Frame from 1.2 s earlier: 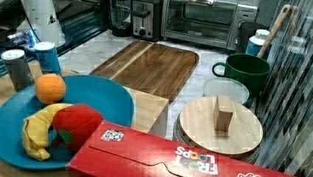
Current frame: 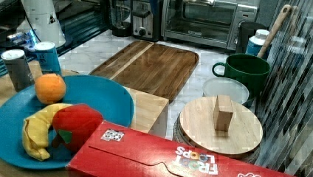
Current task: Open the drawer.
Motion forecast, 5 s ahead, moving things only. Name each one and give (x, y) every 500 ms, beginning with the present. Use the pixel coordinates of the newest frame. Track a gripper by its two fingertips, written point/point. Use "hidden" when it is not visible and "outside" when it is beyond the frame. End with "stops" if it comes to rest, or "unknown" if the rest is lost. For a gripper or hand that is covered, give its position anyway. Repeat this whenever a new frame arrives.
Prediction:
wooden drawer with black handle: hidden hidden hidden hidden hidden hidden hidden hidden hidden (84, 112) (99, 99)
black robot gripper with blue fingertips: (130, 18)/(155, 14) (127, 35)/(151, 29) (124, 53)/(147, 44) (119, 62)/(144, 52) (116, 71)/(141, 60) (115, 78)/(140, 69) (114, 86)/(139, 78) (112, 92)/(138, 85) (112, 91)/(139, 85) (112, 91)/(140, 85) (125, 78)/(148, 72)

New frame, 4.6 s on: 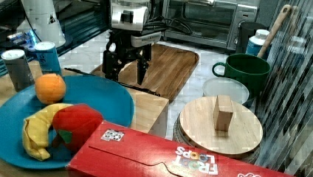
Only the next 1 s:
wooden drawer with black handle: (84, 112) (103, 96) (119, 81)
black robot gripper with blue fingertips: (112, 91)/(140, 85) (128, 75)/(150, 68) (142, 61)/(160, 56)

